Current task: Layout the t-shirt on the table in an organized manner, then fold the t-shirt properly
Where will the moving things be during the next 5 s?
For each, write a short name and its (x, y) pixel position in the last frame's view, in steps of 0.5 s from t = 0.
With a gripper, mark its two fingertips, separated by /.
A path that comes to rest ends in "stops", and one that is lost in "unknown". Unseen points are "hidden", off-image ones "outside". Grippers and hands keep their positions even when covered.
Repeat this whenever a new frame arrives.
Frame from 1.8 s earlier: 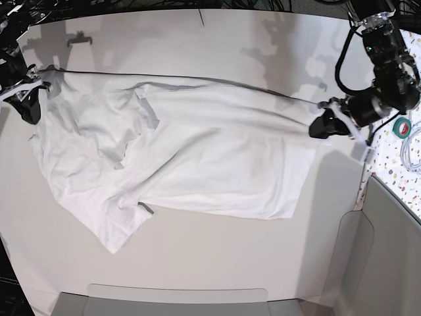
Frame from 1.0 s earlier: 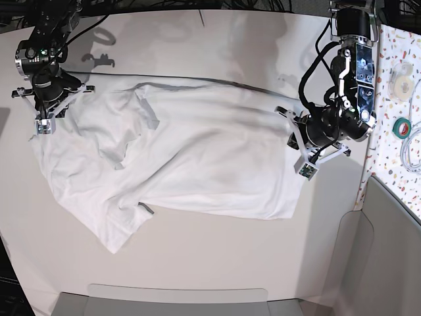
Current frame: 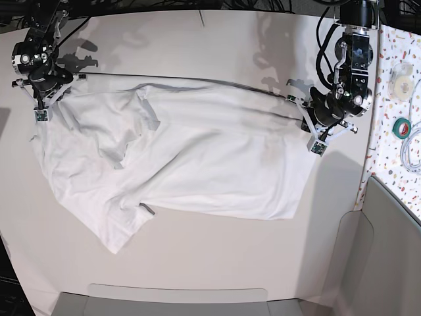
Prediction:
white t-shirt: (166, 151) (172, 145) (182, 132) (184, 118) (183, 105) (177, 98) stops
robot's left gripper: (306, 118)/(305, 118) (305, 98)/(304, 98) (322, 80)/(322, 80) (332, 66)/(331, 65) (330, 56)/(329, 56) (326, 55)/(325, 55) (327, 63)/(326, 63) (333, 75)/(332, 75) (337, 110)/(332, 109) (349, 146)/(338, 145) (367, 140)/(361, 144)
robot's right gripper: (61, 90)/(61, 90) (62, 96)/(62, 96) (65, 90)/(65, 90) (70, 70)/(70, 70) (68, 49)/(68, 49) (60, 43)/(60, 43) (41, 70)/(41, 70) (40, 105)/(40, 105) (38, 128)/(38, 128) (41, 152)/(41, 152) (82, 166)/(63, 164)

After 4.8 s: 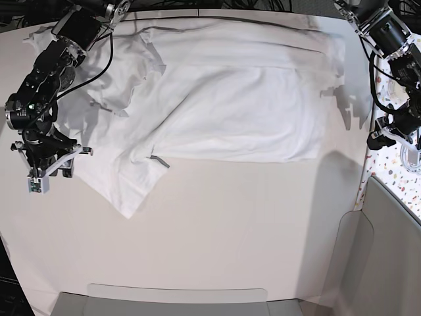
robot's left gripper: (374, 146)/(366, 149) (346, 135)/(341, 138) (340, 141)/(333, 146) (324, 147)/(317, 151) (316, 149)/(308, 152) (311, 150)/(311, 150) (311, 150)/(311, 150) (311, 149)/(311, 150) (311, 149)/(311, 149) (314, 154)/(314, 154) (335, 158)/(335, 159)
robot's right gripper: (69, 167)/(60, 165) (83, 167)/(63, 165) (65, 154)/(47, 150) (34, 134)/(19, 125) (31, 127)/(16, 117) (41, 128)/(27, 118) (62, 156)/(48, 145) (81, 162)/(65, 152) (81, 153)/(80, 152) (73, 159)/(71, 159) (64, 147)/(63, 146)

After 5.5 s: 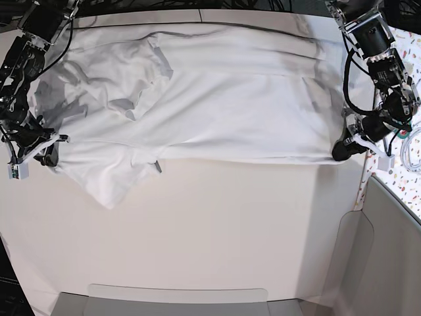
white t-shirt: (181, 99) (181, 92) (180, 83) (180, 79) (180, 76) (179, 75) (178, 75) stops
robot's left gripper: (337, 158)/(337, 159) (339, 140)/(339, 140) (347, 124)/(347, 124) (344, 105)/(343, 105) (342, 100)/(342, 100) (340, 92)/(340, 92) (345, 92)/(339, 93) (345, 96)/(339, 98) stops
robot's right gripper: (57, 157)/(55, 157) (58, 134)/(56, 134) (41, 106)/(39, 105) (45, 93)/(43, 93) (48, 81)/(47, 80) (46, 81)/(45, 80) (41, 92)/(27, 90) (35, 113)/(21, 110) (45, 64)/(31, 62) (19, 110)/(8, 106) (75, 161)/(65, 156)

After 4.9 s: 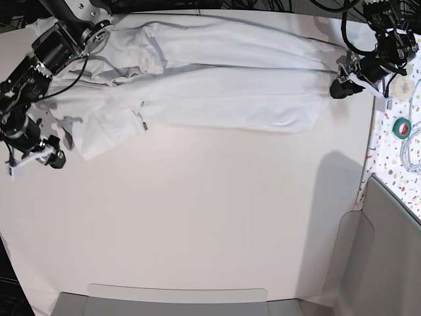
robot's left gripper: (342, 96)/(336, 98) (342, 96)/(336, 98) (342, 96)/(336, 98) (342, 96)/(336, 98) (342, 96)/(336, 98) (342, 102)/(336, 104) (342, 102)/(336, 104) (342, 102)/(336, 104) (340, 101)/(334, 103) (340, 102)/(334, 103) (360, 100)/(351, 105)
robot's right gripper: (59, 158)/(49, 153) (90, 144)/(81, 139) (88, 135)/(87, 135) (109, 101)/(108, 101) (146, 79)/(145, 79) (136, 58)/(135, 58) (156, 43)/(151, 47) (140, 65)/(129, 74) (133, 90)/(133, 90) (155, 86)/(155, 86) (126, 95)/(126, 95)

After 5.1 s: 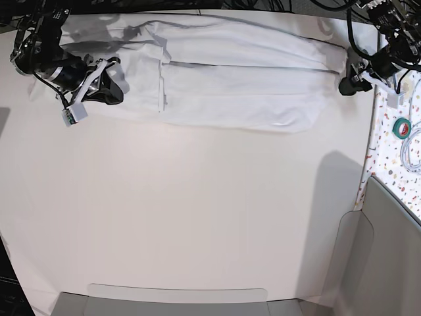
white t-shirt: (179, 70) (179, 70) (179, 70) (179, 70) (179, 71) (172, 72) (156, 70) (153, 69) (147, 69) (150, 69) (153, 70)
robot's left gripper: (355, 93)/(346, 97) (329, 86)/(319, 88) (311, 86)/(306, 88) (308, 86)/(308, 86) (309, 87)/(308, 87) (301, 106)/(300, 106) (221, 78)/(220, 77) (174, 78)/(174, 77) (150, 69)/(149, 67) (141, 79)/(136, 59) (255, 116)/(255, 116)
robot's right gripper: (122, 94)/(122, 94) (96, 99)/(96, 99) (96, 100)/(96, 100) (95, 102)/(95, 102) (96, 104)/(96, 104) (92, 111)/(92, 111) (30, 98)/(30, 98) (31, 93)/(31, 93) (32, 92)/(32, 92) (32, 92)/(32, 92) (49, 90)/(49, 90)

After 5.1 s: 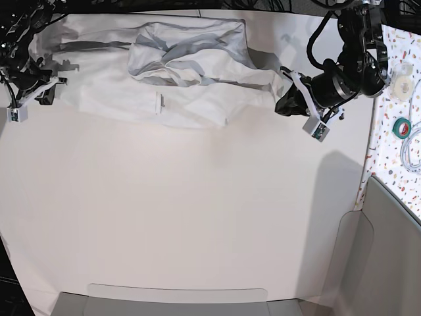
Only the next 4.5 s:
robot's left gripper: (273, 113)/(272, 113) (285, 103)/(273, 96) (282, 108)/(271, 102) (285, 99)/(274, 93) (285, 93)/(275, 88) (288, 92)/(278, 87) (282, 99)/(272, 94) (271, 93)/(271, 93) (267, 100)/(267, 100) (243, 100)/(242, 99)
robot's right gripper: (53, 95)/(53, 95) (58, 99)/(58, 99) (59, 96)/(59, 96) (58, 96)/(58, 96) (58, 96)/(58, 96) (58, 96)/(58, 96) (58, 96)/(58, 96) (68, 95)/(68, 95) (76, 93)/(76, 93) (77, 95)/(77, 95)

